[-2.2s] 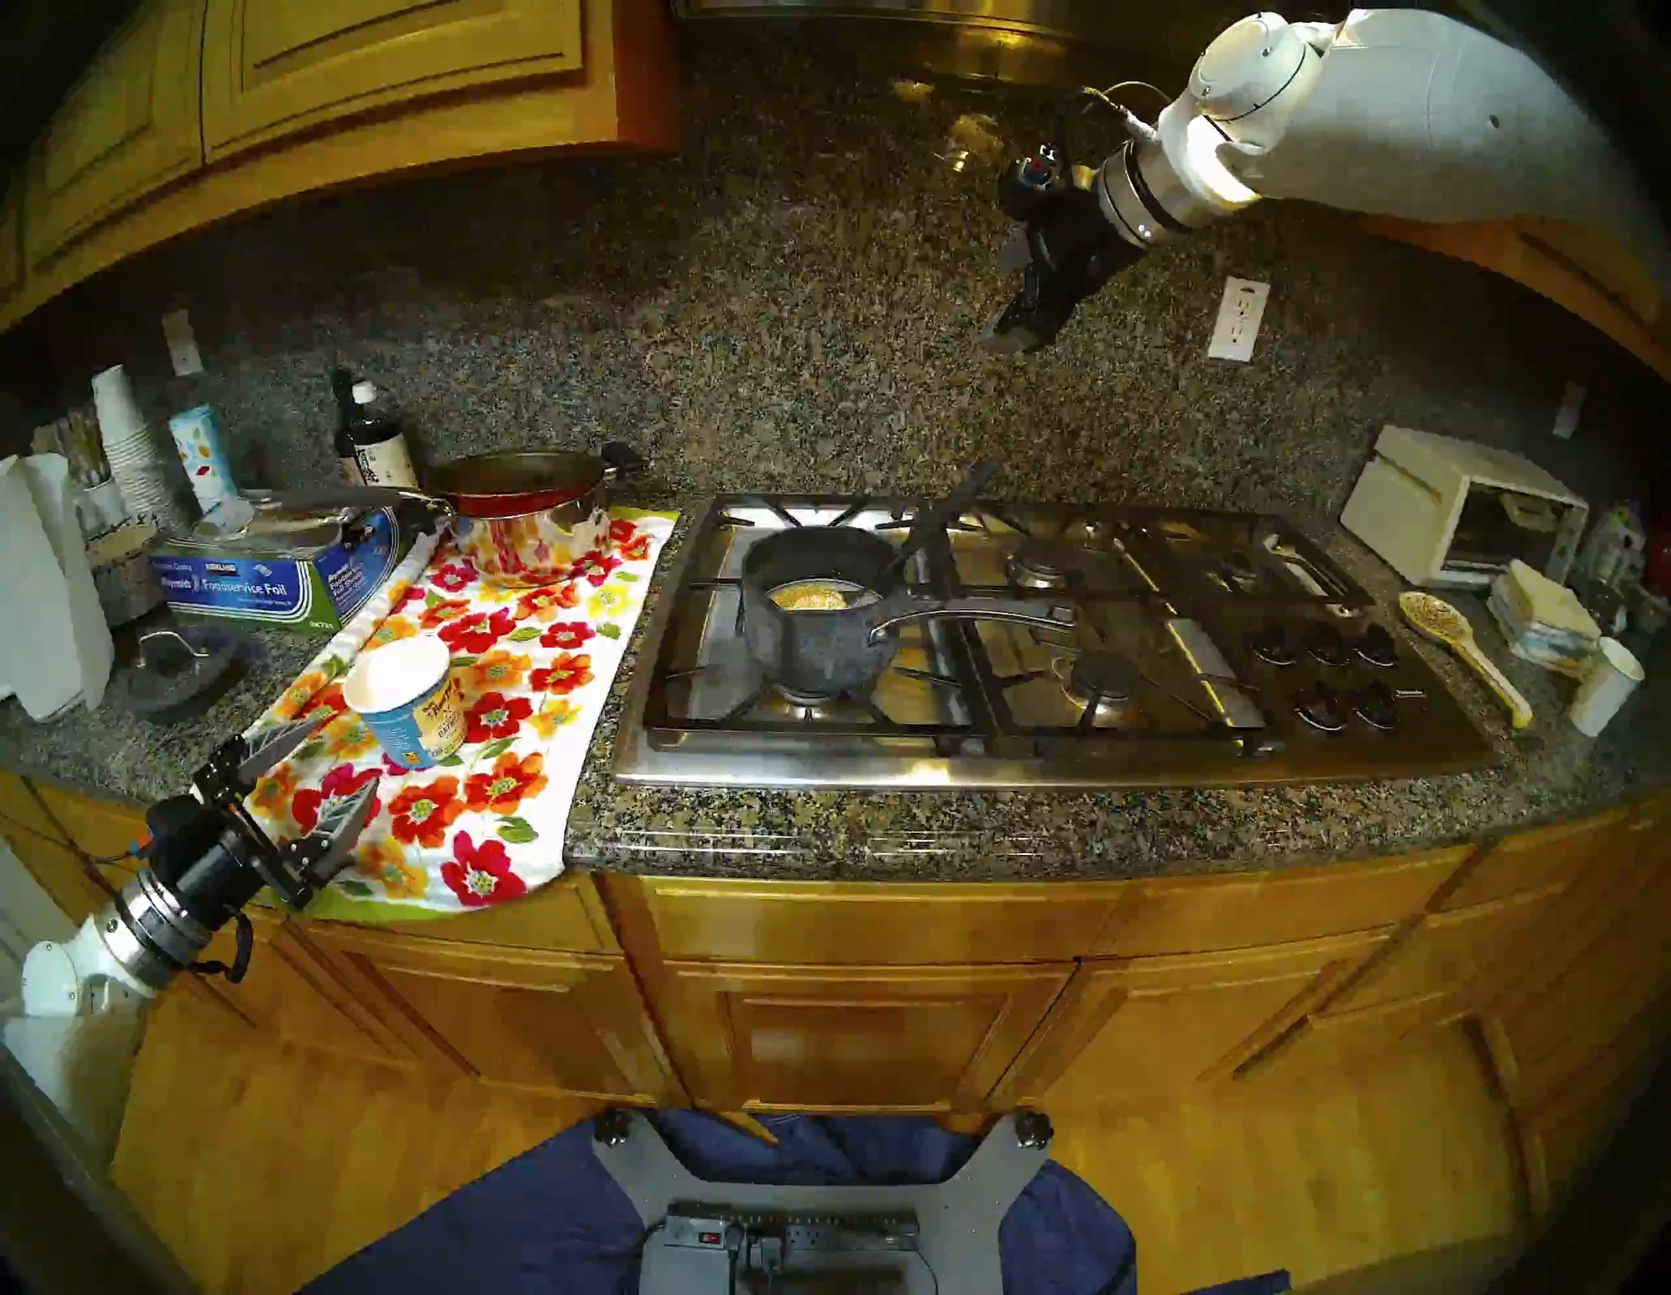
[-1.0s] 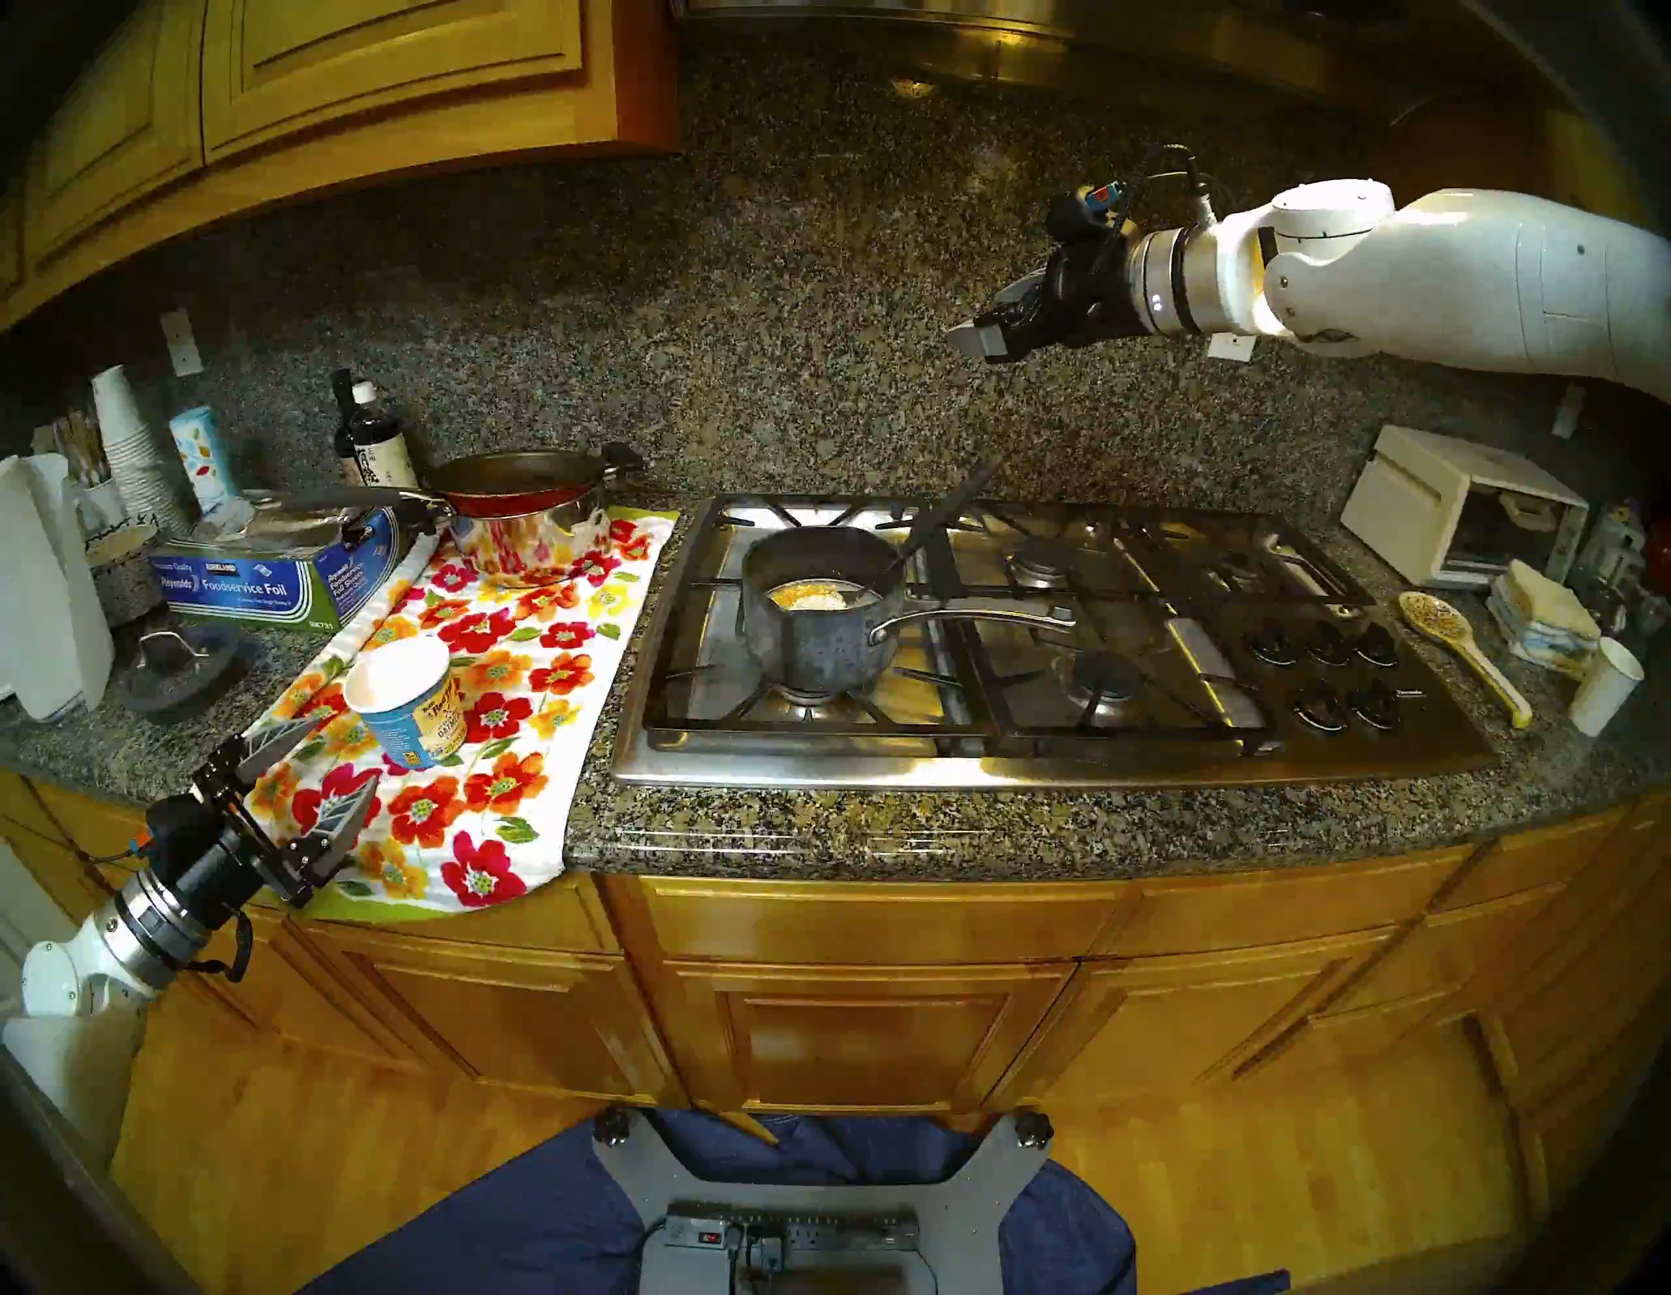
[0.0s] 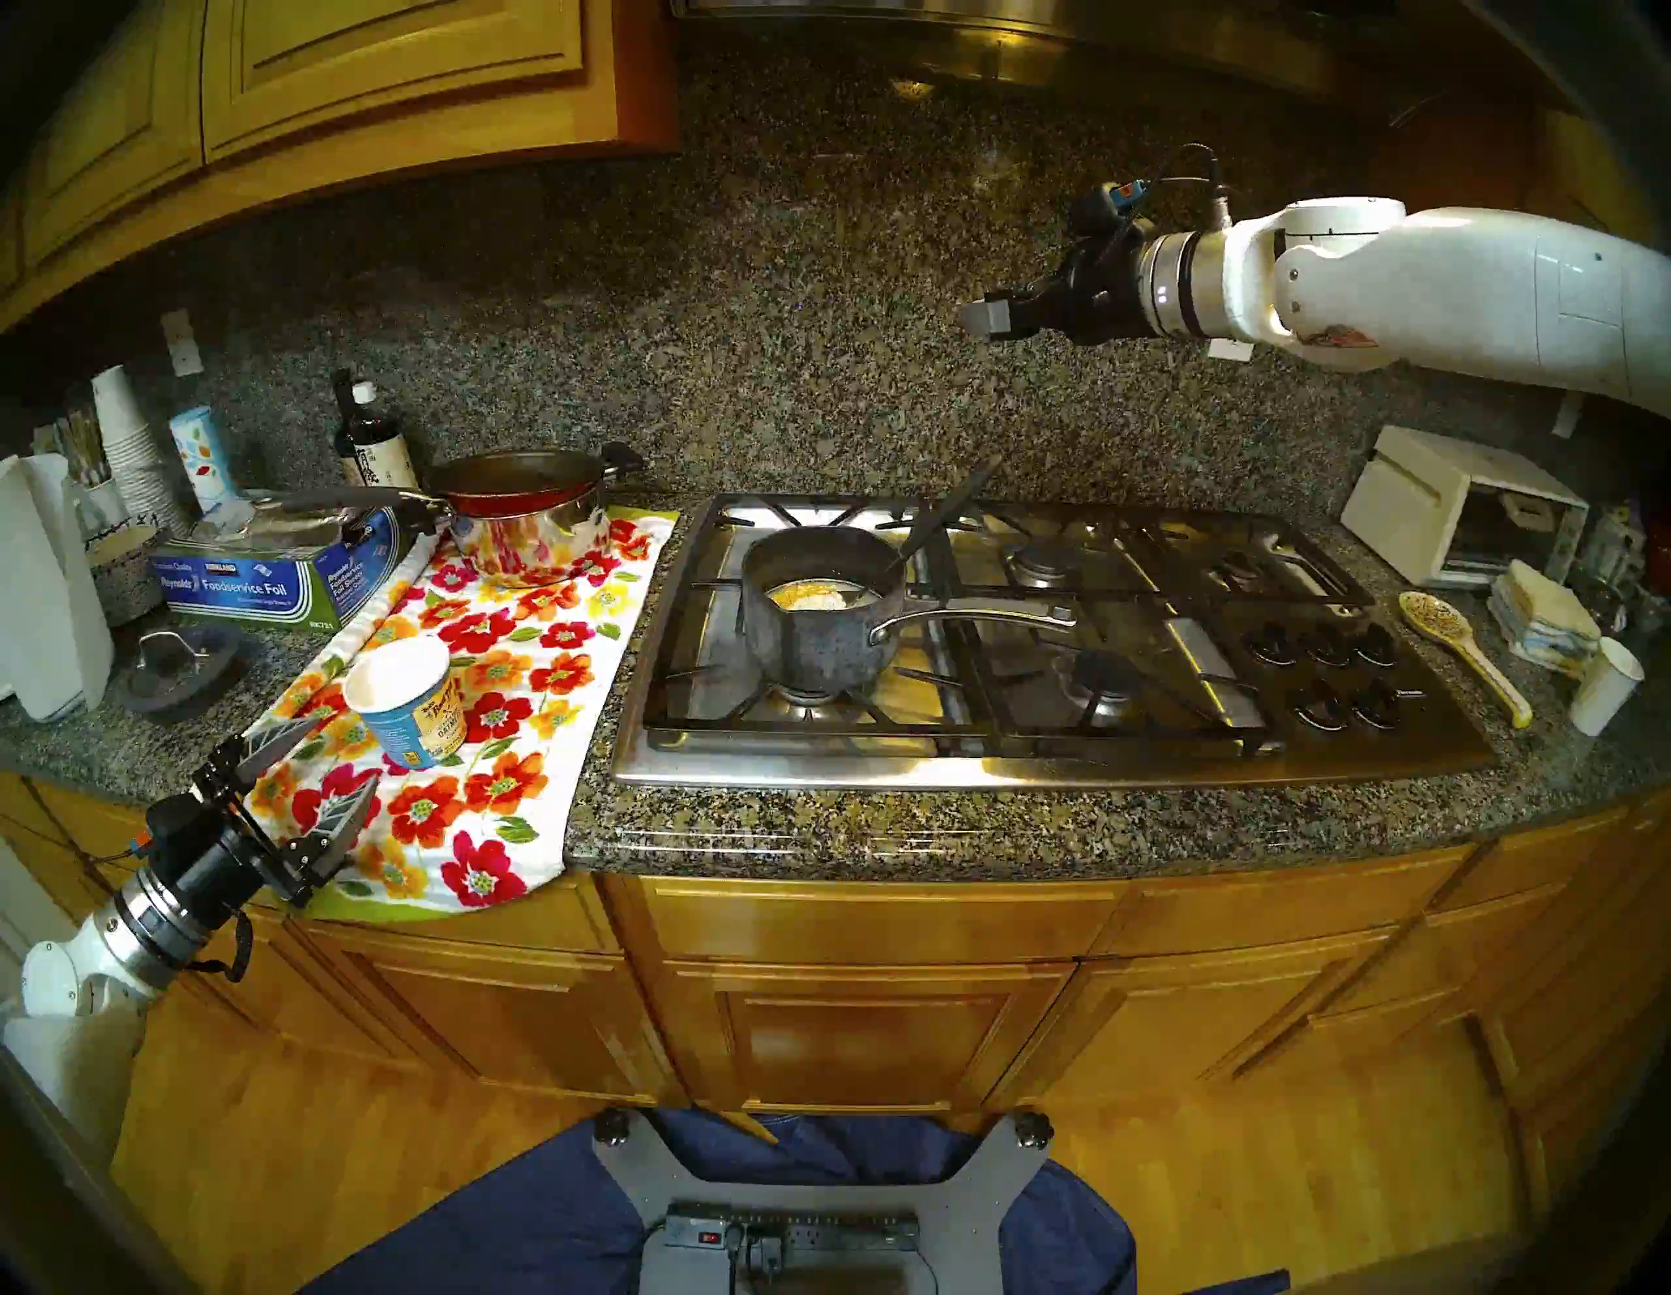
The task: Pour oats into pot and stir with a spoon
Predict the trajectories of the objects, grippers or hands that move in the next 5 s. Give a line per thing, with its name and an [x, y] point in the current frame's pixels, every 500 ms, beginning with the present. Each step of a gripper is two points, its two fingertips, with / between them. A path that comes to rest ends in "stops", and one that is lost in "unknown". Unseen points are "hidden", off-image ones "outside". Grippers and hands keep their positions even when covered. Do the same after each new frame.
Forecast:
robot's right gripper: [1054, 289]/[998, 308] [1053, 325]/[996, 321] [1042, 361]/[984, 349] [1040, 382]/[983, 366] [1025, 387]/[969, 363] [1016, 401]/[959, 377] [1001, 419]/[946, 389] [996, 437]/[943, 404] [980, 457]/[927, 423] [979, 461]/[925, 428] [957, 511]/[907, 471]

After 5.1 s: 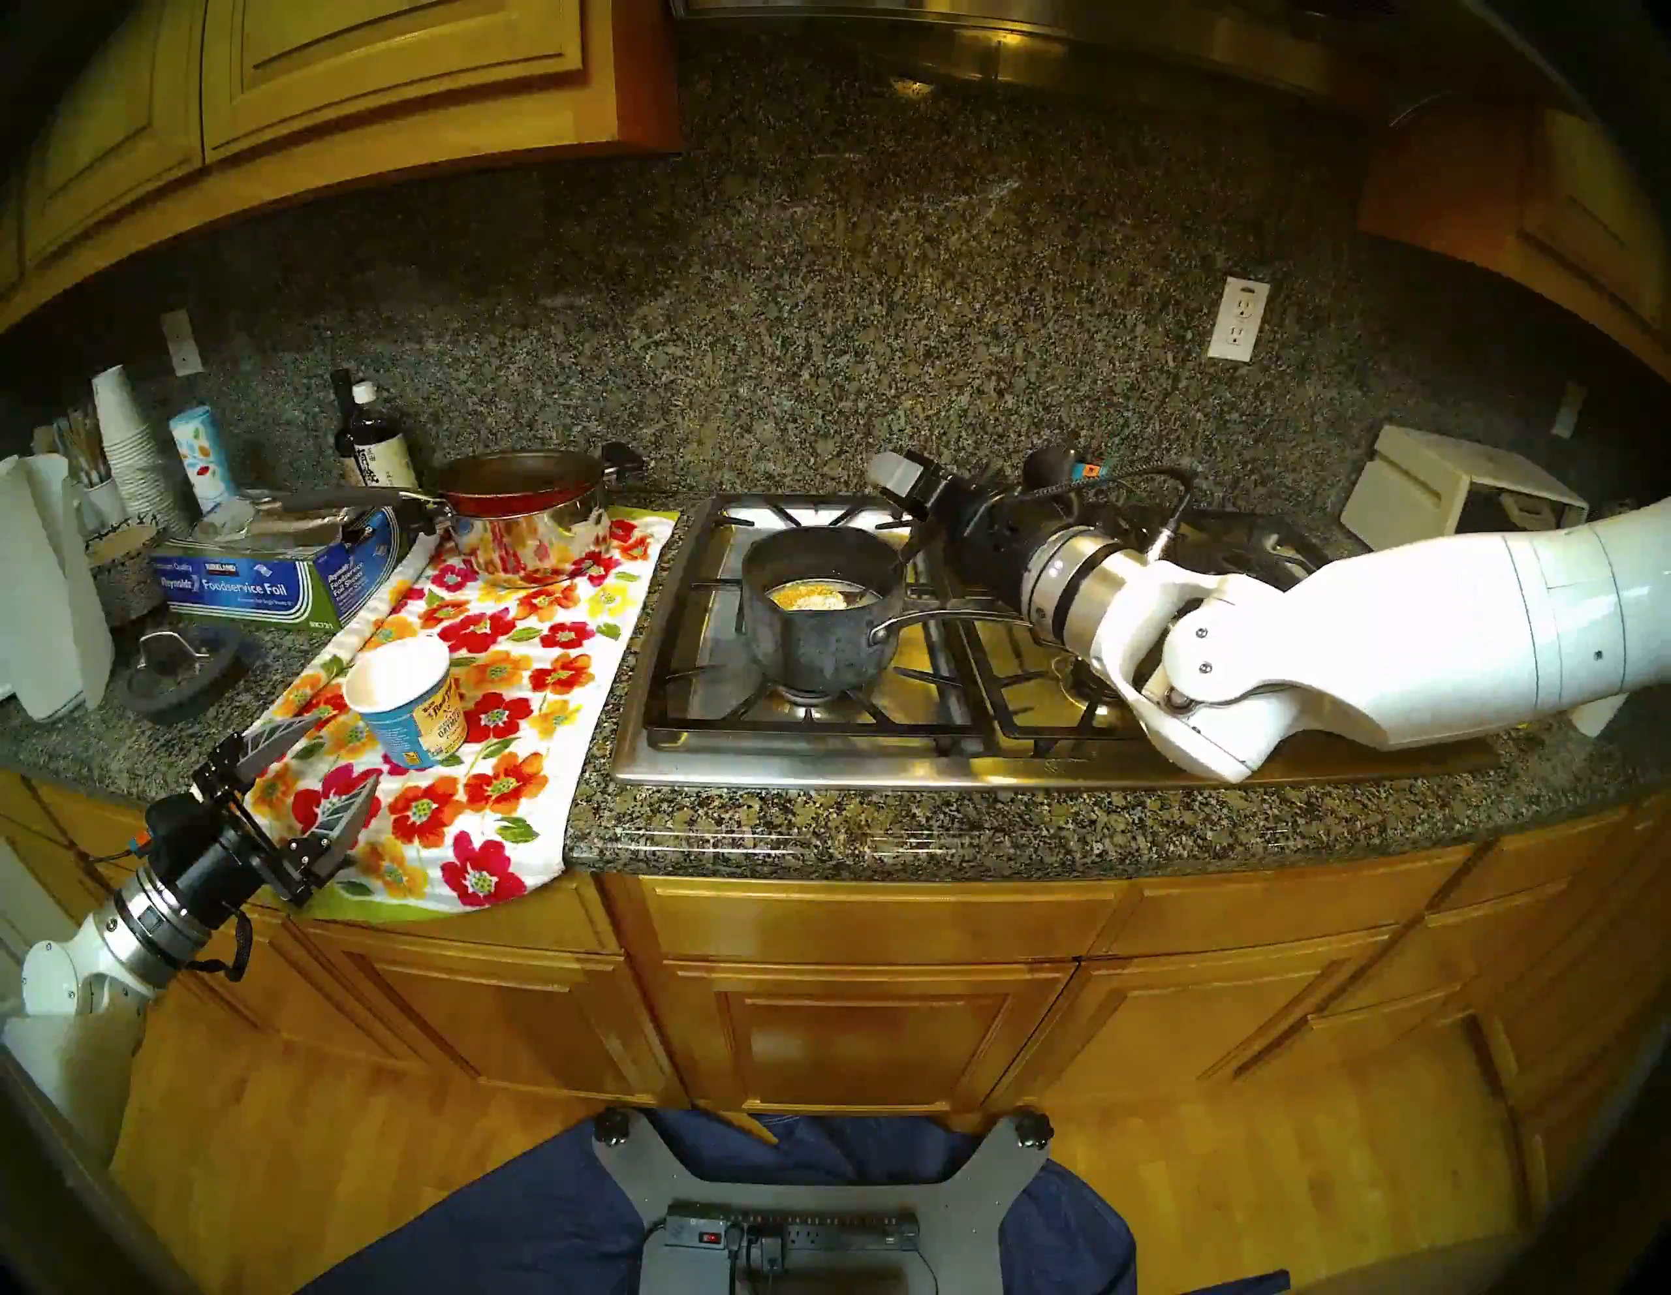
black serving spoon: [919, 535] [907, 536] [895, 537] [880, 533] [859, 521] [837, 510] [805, 498] [790, 508] [795, 502] [824, 505] [832, 503]
robot's right gripper: [952, 518]/[904, 478] [935, 523]/[887, 483] [908, 531]/[862, 490] [885, 523]/[875, 514] [870, 508]/[862, 503] [844, 472]/[838, 470] [808, 453]/[801, 451] [778, 473]/[771, 475] [783, 472]/[776, 474] [828, 483]/[821, 485] [841, 466]/[835, 469]

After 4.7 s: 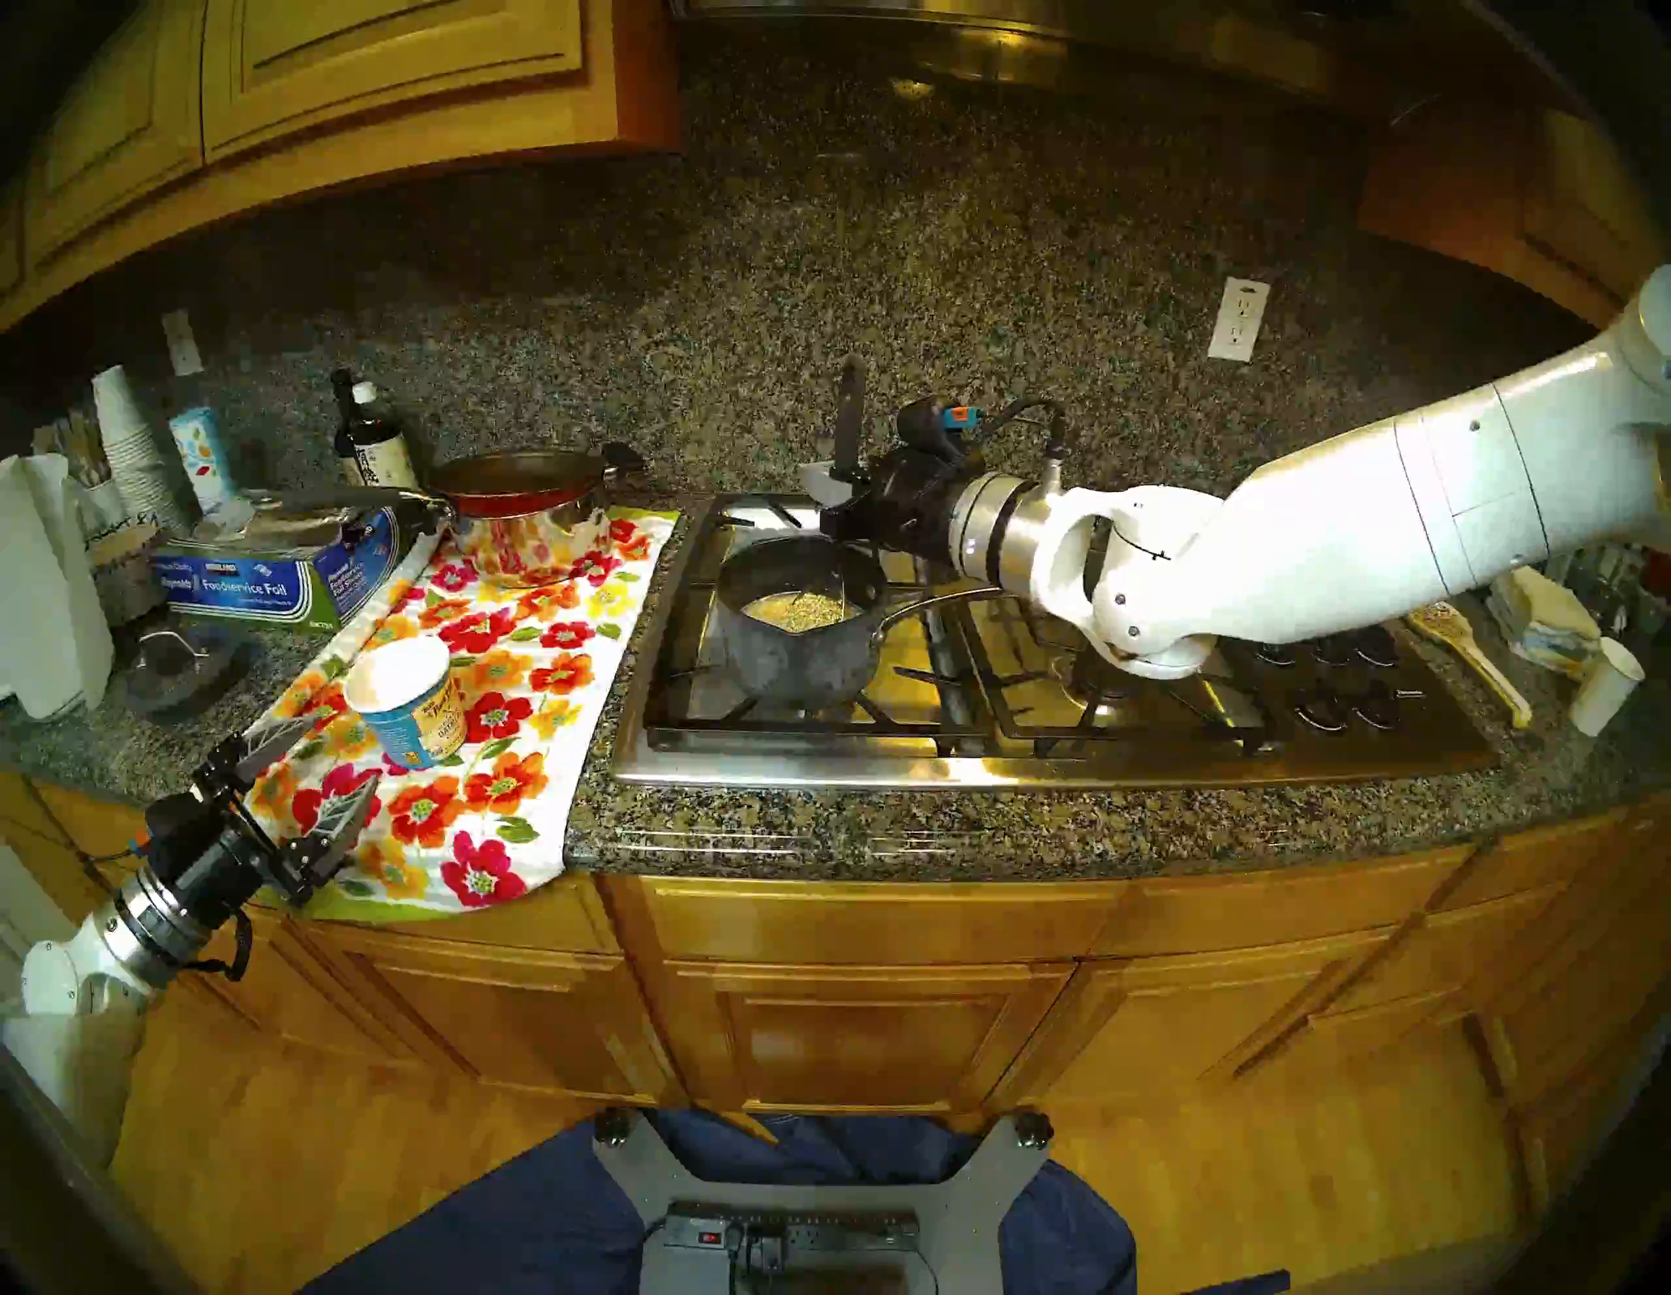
black serving spoon: [838, 506] [828, 501] [795, 510] [805, 510] [826, 509] [847, 507] [822, 500] [795, 504] [809, 511] [841, 511] [843, 507]
robot's right gripper: [838, 476]/[832, 478] [824, 465]/[818, 467] [784, 479]/[779, 481] [806, 496]/[801, 498] [847, 498]/[842, 500] [860, 478]/[855, 480] [821, 467]/[817, 469] [783, 477]/[778, 479] [806, 496]/[802, 498] [846, 493]/[842, 495] [853, 478]/[849, 480]

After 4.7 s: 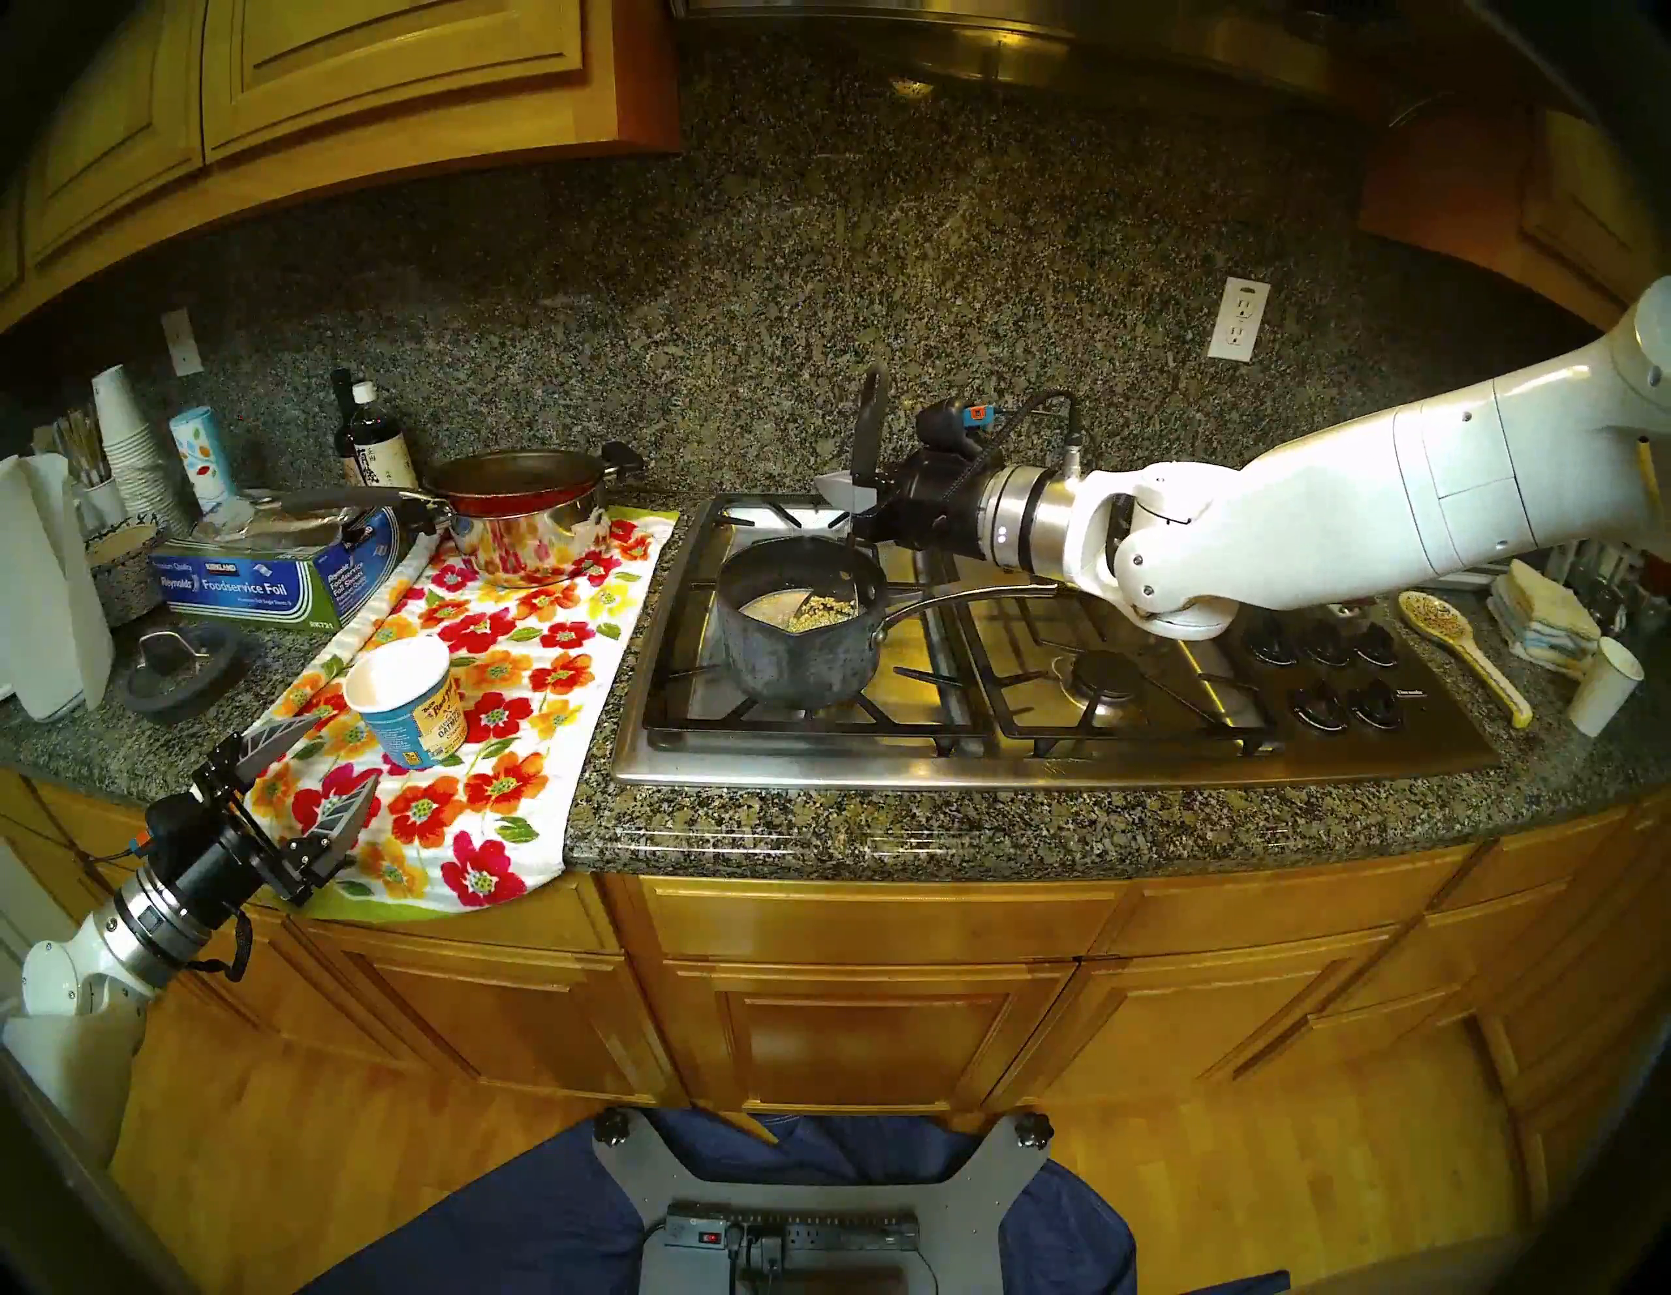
black serving spoon: [851, 509] [838, 505] [812, 499] [786, 504] [815, 506] [832, 513] [849, 519] [867, 525] stops
robot's right gripper: [856, 485]/[851, 487] [843, 475]/[839, 476] [806, 464]/[802, 466] [778, 476]/[774, 478] [813, 497]/[809, 499] [852, 496]/[848, 497] [864, 503]/[861, 504] [870, 515]/[866, 516] [902, 529]/[855, 548] [910, 516]/[865, 536] [921, 501]/[876, 521]

